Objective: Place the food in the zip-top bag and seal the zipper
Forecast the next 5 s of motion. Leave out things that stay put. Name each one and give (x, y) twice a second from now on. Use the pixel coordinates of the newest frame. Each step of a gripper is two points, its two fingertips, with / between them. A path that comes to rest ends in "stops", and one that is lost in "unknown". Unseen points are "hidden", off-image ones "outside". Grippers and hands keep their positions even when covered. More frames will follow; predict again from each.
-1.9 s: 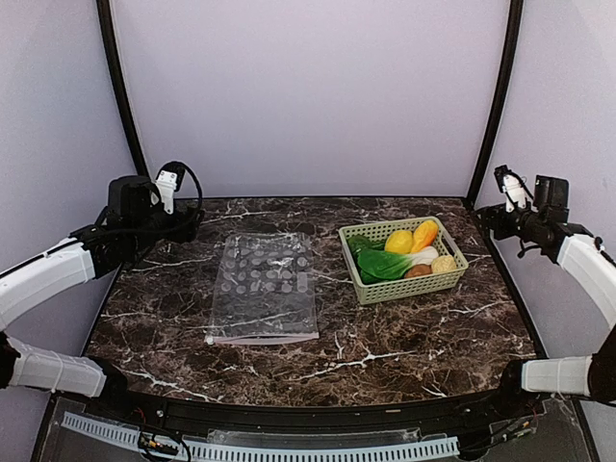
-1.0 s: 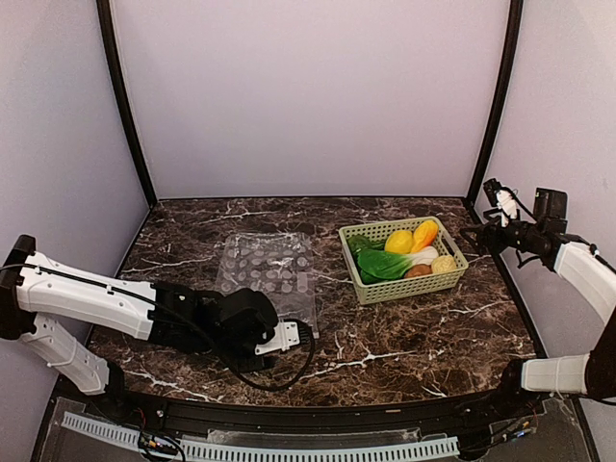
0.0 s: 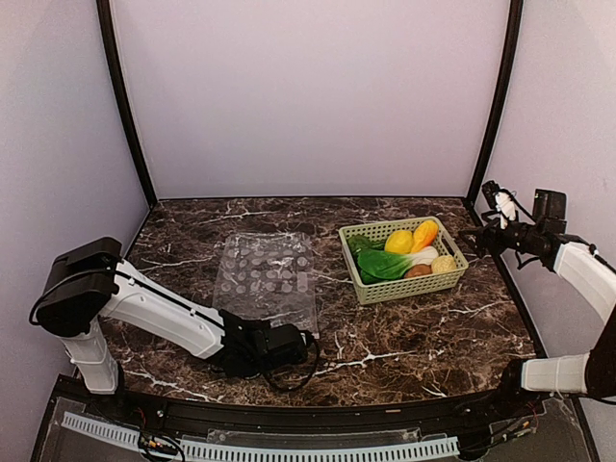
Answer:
clear zip-top bag: (264, 289) (262, 232) (249, 214) (244, 193) (256, 210) (217, 193) (215, 243) (239, 252) stops
pale green basket: (403, 260) (403, 260) (403, 260) (395, 266) (368, 286) (362, 296) stops
yellow lemon: (398, 244) (398, 244) (398, 244) (386, 252) (348, 279) (337, 292) (337, 293) (337, 293) (338, 298) (339, 299) (325, 246)
bok choy: (394, 263) (394, 263) (394, 263) (388, 269) (369, 289) (366, 300) stops
green lime: (359, 246) (359, 246) (359, 246) (355, 262) (342, 312) (344, 331) (345, 332) (345, 332) (349, 335) stops
long green cucumber: (387, 247) (387, 247) (387, 247) (374, 257) (334, 290) (323, 303) stops
orange-yellow mango: (423, 237) (423, 237) (423, 237) (405, 242) (344, 258) (324, 266) (323, 267) (323, 267) (322, 271) stops
brown potato: (418, 273) (418, 273) (418, 273) (410, 275) (386, 280) (380, 284) stops
bumpy cream-colored vegetable: (444, 267) (444, 267) (444, 267) (429, 265) (383, 260) (368, 259) stops
robot's left gripper: (263, 331)/(264, 335) (250, 232)/(250, 232) (212, 220)/(213, 220) (200, 204)/(200, 205) (202, 206)/(202, 206) (162, 176)/(163, 176) (220, 245)/(221, 246) (256, 242)/(257, 242) stops
robot's right gripper: (460, 233)/(483, 216) (433, 250)/(447, 233) (356, 243)/(365, 233) (336, 274)/(343, 264) (359, 343)/(358, 332) (366, 326)/(363, 307) (341, 282)/(348, 267) (333, 286)/(340, 275) (332, 294)/(339, 282) (334, 299)/(340, 288) (326, 249)/(332, 237)

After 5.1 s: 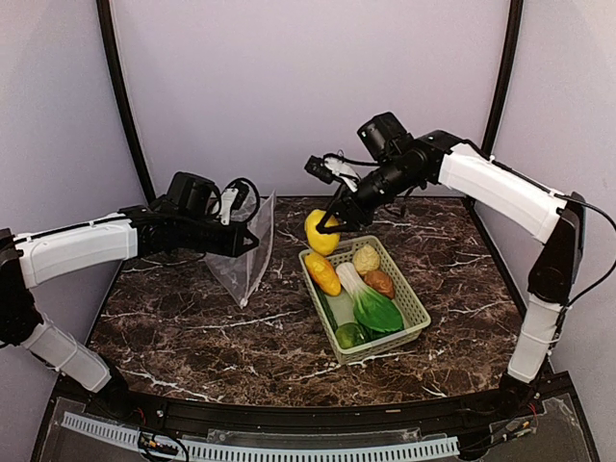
clear zip-top bag: (243, 248) (247, 234) (246, 231) (231, 251) (234, 244) (223, 244) (223, 246) (226, 254) stops
yellow lemon: (321, 232) (275, 202) (267, 194) (267, 214) (234, 266) (201, 279) (196, 281) stops
bok choy: (371, 301) (371, 301) (371, 301) (371, 301) (371, 301) (371, 301) (371, 301) (371, 303) (371, 304) (370, 303) (362, 276)
robot's left gripper: (256, 242)/(257, 242) (262, 213)/(262, 213) (251, 202)/(252, 202) (250, 205)/(251, 204) (246, 209)/(246, 209) (238, 213)/(238, 213) (240, 211)/(241, 211) (245, 227)/(245, 227) (246, 228)/(246, 228) (246, 228)/(247, 228) (248, 233)/(248, 233)
robot's right gripper: (319, 231)/(324, 219) (276, 197)/(280, 188) (266, 190)/(274, 182) (264, 205)/(274, 195) (256, 217)/(272, 200) (306, 201)/(318, 178) (344, 254)/(351, 238) (374, 311)/(381, 295) (374, 329)/(383, 309) (375, 319)/(379, 312) (382, 279)/(382, 277)

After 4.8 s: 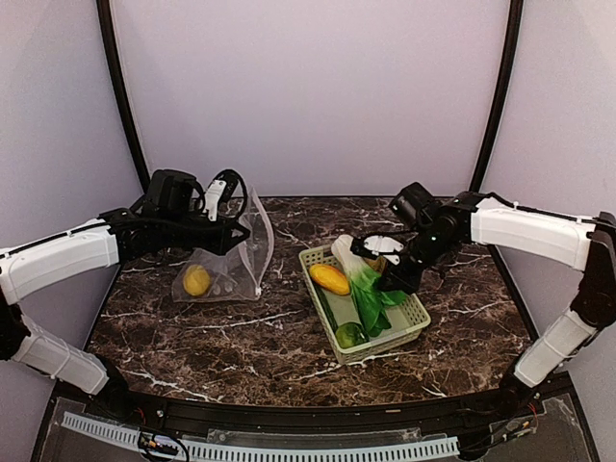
clear zip-top bag: (228, 258) (228, 255) (242, 257) (246, 253) (260, 254) (264, 259) (267, 264) (257, 259) (236, 269) (228, 291) (213, 291)
yellow lemon: (196, 280) (195, 277) (207, 277) (216, 275) (238, 278) (244, 290) (247, 303) (238, 299) (209, 315) (215, 349) (214, 345)
bok choy: (367, 285) (352, 257) (325, 269) (321, 253) (298, 222) (282, 218) (267, 219) (258, 223) (277, 232) (274, 227) (284, 247)
robot's left gripper: (248, 233)/(248, 234) (251, 230)/(252, 230) (268, 236)/(269, 237) (273, 233)/(273, 233) (283, 227)/(283, 228) (275, 217)/(275, 217) (275, 220)/(275, 220) (254, 220)/(254, 220) (248, 233)/(248, 233) (248, 237)/(248, 237) (244, 228)/(245, 228)
robot's right gripper: (382, 287)/(382, 286) (370, 260)/(370, 259) (343, 266)/(343, 266) (345, 256)/(344, 255) (327, 227)/(326, 227) (306, 236)/(305, 236) (298, 225)/(297, 225) (289, 228)/(287, 228) (300, 234)/(289, 235) (283, 208)/(283, 208) (299, 207)/(304, 204)

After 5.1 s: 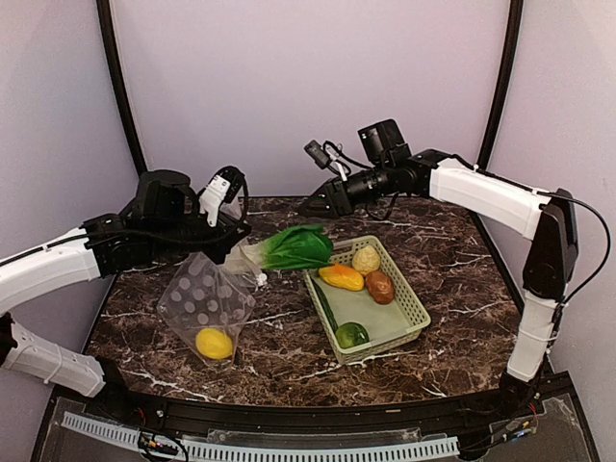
clear zip-top bag: (211, 291) (243, 294) (242, 294) (240, 295) (242, 294) (243, 291) (254, 285) (257, 287) (279, 291) (289, 291) (249, 209)
yellow lemon: (214, 344) (217, 337) (216, 338) (215, 338) (214, 338) (249, 339) (249, 335) (251, 335) (289, 349) (304, 351) (251, 252)
bok choy: (286, 250) (330, 271) (335, 283) (331, 281) (316, 277) (308, 264) (306, 261) (289, 269) (287, 283) (289, 285) (251, 211)
robot's left gripper: (250, 229)/(251, 230) (292, 240)/(293, 241) (294, 246)/(294, 246) (296, 251)/(296, 252) (298, 251)/(298, 252) (301, 239)/(302, 239) (299, 245)/(300, 246) (312, 248)/(312, 248) (291, 237)/(292, 237) (285, 234)/(286, 235) (215, 170)/(216, 170)
robot's right gripper: (299, 213)/(303, 209) (340, 235)/(348, 221) (358, 291)/(366, 262) (355, 293)/(358, 278) (339, 278)/(339, 271) (332, 261)/(332, 260) (332, 256)/(331, 256) (304, 240)/(305, 243) (326, 210)/(330, 208) (309, 247)/(310, 246) (282, 199)/(286, 196)

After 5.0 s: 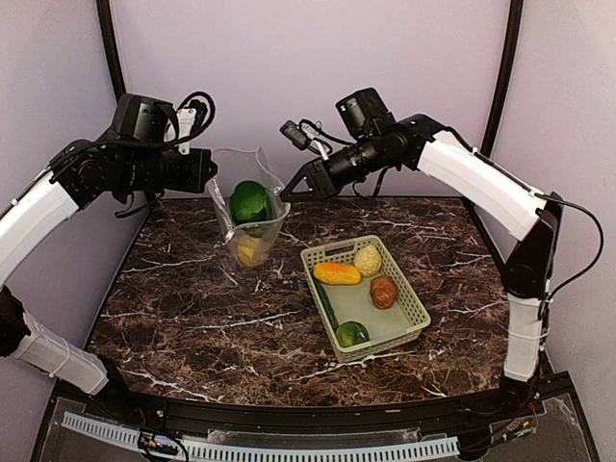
clear zip-top bag: (248, 208) (247, 257) (248, 259) (248, 260) (249, 260) (254, 257) (265, 252) (272, 252) (262, 249) (242, 249) (226, 249)
yellow lemon: (250, 250) (216, 260) (217, 260) (217, 261) (218, 261) (220, 264) (230, 273) (241, 285) (232, 287) (214, 289) (199, 290)
bok choy: (250, 210) (247, 265) (249, 269) (248, 271) (249, 271) (254, 270) (262, 268) (269, 270) (258, 271) (238, 270) (223, 269)
green lime: (352, 335) (352, 335) (352, 335) (353, 335) (355, 327) (341, 290) (304, 243) (289, 257) (276, 259) (257, 260) (242, 263)
robot's left gripper: (215, 170)/(216, 170) (245, 237)/(245, 237) (254, 241)/(255, 241) (251, 243)/(251, 243) (253, 242)/(253, 242) (260, 233)/(260, 233) (270, 223)/(271, 223) (264, 207)/(264, 207) (219, 206)/(220, 206) (210, 202)/(210, 202) (206, 204)/(206, 204)
robot's right gripper: (282, 199)/(286, 196) (301, 245)/(308, 237) (349, 301)/(351, 283) (350, 334)/(349, 309) (354, 341)/(353, 323) (340, 283)/(339, 264) (292, 241)/(293, 224) (281, 231)/(294, 200) (340, 271)/(350, 252) (336, 303)/(346, 295) (323, 317)/(334, 308)

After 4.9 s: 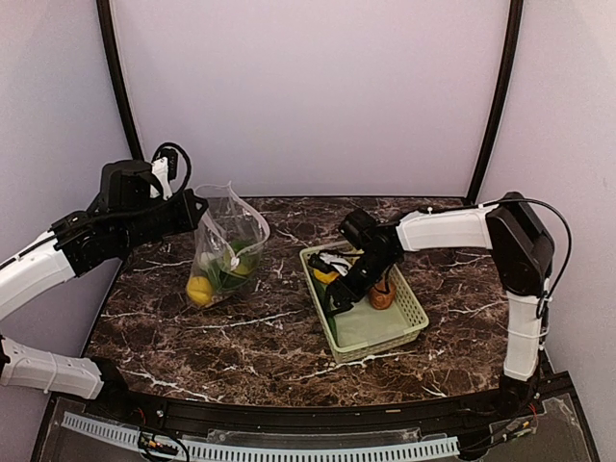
clear zip-top bag: (225, 248) (227, 250) (230, 251) (240, 252) (252, 252) (272, 266) (282, 274) (280, 267) (269, 256) stops
yellow lemon: (199, 290) (200, 290) (200, 290) (210, 290) (223, 291) (236, 291) (240, 291) (237, 289) (233, 285) (229, 282) (228, 281)
bok choy: (222, 269) (224, 270) (226, 271) (238, 273) (252, 275) (266, 284) (271, 290) (268, 284) (260, 273) stops
green lime: (242, 262) (242, 267) (242, 273) (254, 274) (267, 275) (290, 292) (299, 299) (296, 293) (287, 279) (280, 278) (280, 281)
long green cucumber: (325, 307) (332, 288) (339, 269) (331, 263) (322, 260) (329, 278) (340, 279) (342, 274) (328, 255) (336, 279) (336, 306)
brown potato: (381, 293) (374, 285) (366, 278) stops
robot's left gripper: (205, 203)/(206, 203) (208, 211)/(209, 211) (212, 210)/(213, 210) (228, 210)/(228, 210) (235, 200)/(236, 200) (274, 220)/(274, 220) (298, 242)/(299, 242) (308, 245)/(309, 245) (254, 202)/(254, 202) (256, 217)/(257, 217) (256, 217)/(257, 217)
robot's right gripper: (324, 315)/(336, 306) (328, 309)/(334, 305) (343, 276)/(348, 272) (327, 216)/(329, 212) (309, 233)/(310, 231) (337, 286)/(338, 286) (342, 279)/(343, 282) (331, 270)/(339, 283) (352, 227)/(355, 244) (364, 268)/(369, 260) (355, 302)/(361, 289)

